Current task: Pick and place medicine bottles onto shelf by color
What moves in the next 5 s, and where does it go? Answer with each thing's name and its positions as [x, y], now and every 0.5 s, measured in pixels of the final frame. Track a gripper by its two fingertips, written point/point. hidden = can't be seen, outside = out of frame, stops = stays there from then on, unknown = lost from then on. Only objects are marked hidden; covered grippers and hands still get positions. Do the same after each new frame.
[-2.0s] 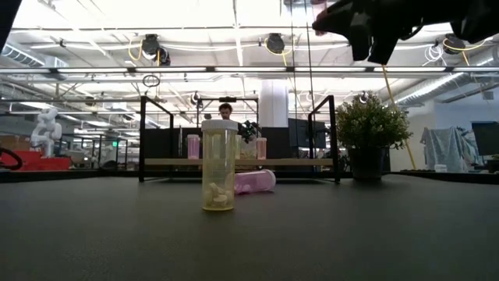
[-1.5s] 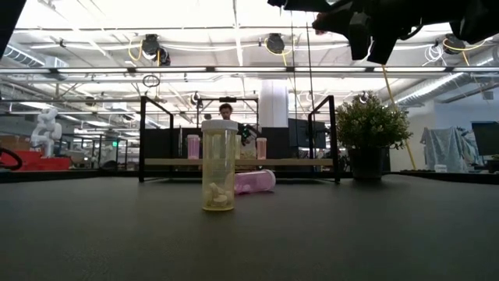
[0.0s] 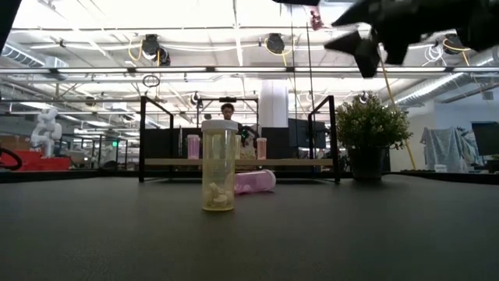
orange medicine bottle: [313, 9] [295, 58] [277, 107] [263, 146] stops
left gripper: [320, 4]/[317, 1] [301, 53]/[297, 50] [283, 102]/[276, 99] [269, 142]/[261, 140] [271, 140]/[259, 139] [273, 134]/[260, 134] [274, 118]/[266, 118] outside outside outside outside
right gripper: [324, 47]/[331, 25] [326, 47]/[331, 19] [327, 48]/[332, 14] [329, 48]/[333, 9] [328, 47]/[332, 8] [327, 44]/[332, 5] [326, 40]/[331, 0] outside outside outside [230, 7]/[249, 0]

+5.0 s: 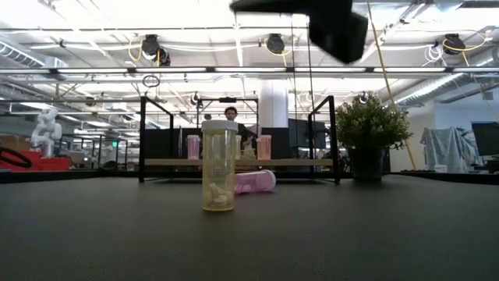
pink medicine bottle: [253, 182] [253, 182] [253, 182] [253, 182] [253, 182] [253, 182] [253, 182] [253, 182] [253, 182] [248, 181] [236, 181]
left gripper: outside outside [107, 32]/[86, 4] [104, 41]/[94, 18] [101, 50]/[103, 31] outside [84, 45]/[85, 23] [118, 50]/[124, 30] [152, 55]/[163, 36] [176, 55]/[190, 36] [177, 57]/[189, 37]
right gripper: [230, 7]/[249, 0] [282, 72]/[263, 23] [342, 127]/[345, 95] outside outside outside [248, 131]/[220, 107] [258, 150]/[232, 129] [268, 168]/[243, 151] [268, 181]/[245, 169] [244, 170]/[233, 162]

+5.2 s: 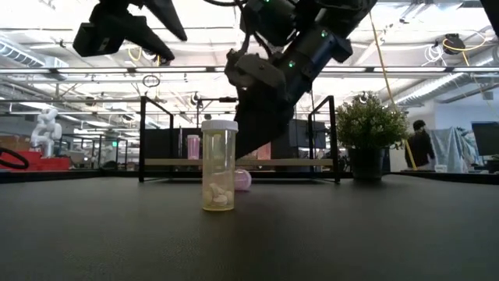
pink medicine bottle: [231, 181] [231, 181] [231, 181] [247, 181] [264, 180] [264, 180] [254, 171] [199, 122] hidden hidden hidden
left gripper: [175, 59]/[186, 41] [149, 74]/[155, 58] [131, 87]/[135, 75] [130, 87]/[135, 75] [135, 86]/[143, 72] [149, 88]/[161, 76] [154, 87]/[169, 72] [143, 66]/[150, 48] outside outside outside
right gripper: [232, 162]/[228, 154] [232, 146]/[227, 140] [233, 151]/[228, 144] [249, 139]/[240, 133] [268, 134]/[255, 128] [279, 168]/[262, 157] [268, 181]/[250, 171] [210, 138]/[201, 130] outside outside outside

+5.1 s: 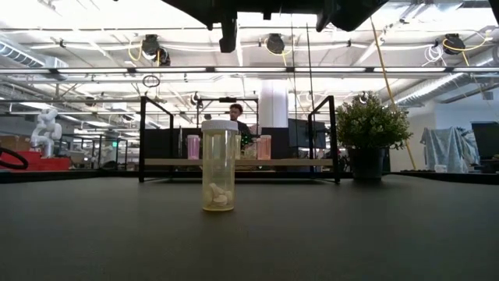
pink medicine bottle: hidden hidden [173, 30] [181, 81] [190, 132] [191, 143] [190, 143] [189, 144] [193, 130] [178, 141] [180, 143]
left gripper: outside outside [177, 24]/[176, 14] [188, 76]/[185, 68] [200, 128]/[194, 123] [202, 138]/[195, 133] [201, 138]/[195, 133] [201, 137]/[195, 133] [200, 119]/[196, 116] [186, 133]/[181, 129] [188, 135]/[184, 131]
right gripper: outside outside [245, 82]/[230, 64] [275, 63]/[264, 47] [305, 44]/[297, 29] [311, 45]/[303, 30] [311, 50]/[303, 34] [310, 55]/[302, 39] [310, 54]/[302, 37] [309, 53]/[301, 36] [305, 49]/[298, 31]

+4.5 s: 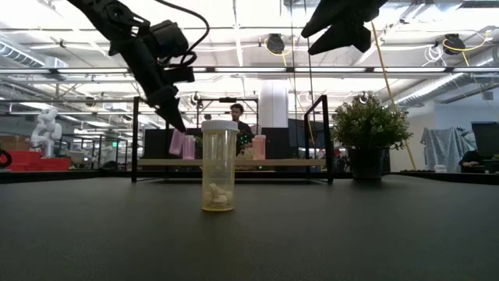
left gripper: [186, 133]/[181, 129] [188, 135]/[184, 131] [189, 137]/[183, 133] [190, 133]/[185, 129] [196, 90]/[200, 84] [205, 34]/[210, 18] outside [127, 5]/[140, 0] [184, 33]/[191, 8] [194, 44]/[206, 20] outside
right gripper: [309, 53]/[301, 36] [305, 49]/[298, 31] [305, 49]/[298, 30] [304, 48]/[298, 29] [309, 46]/[305, 25] [338, 59]/[332, 39] outside outside outside outside outside

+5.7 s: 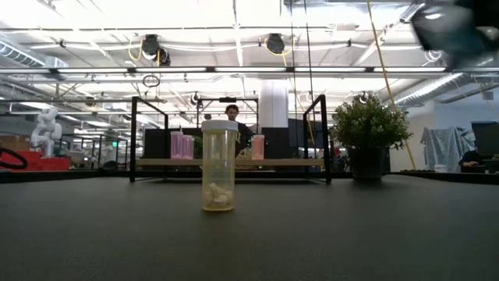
blue medicine bottle: [451, 34] [359, 30] [285, 23] [281, 9] [281, 3] [282, 4] [282, 4] [281, 4] [281, 4] [277, 12] [275, 17]
right gripper: [468, 35]/[452, 8] [367, 33]/[365, 27] [286, 29]/[294, 40] [280, 15]/[289, 28] [279, 7]/[288, 21] [279, 9]/[288, 22] [279, 9]/[288, 22] [279, 8]/[287, 22] [278, 9]/[286, 23] [280, 23]/[285, 38] [281, 30]/[285, 47]

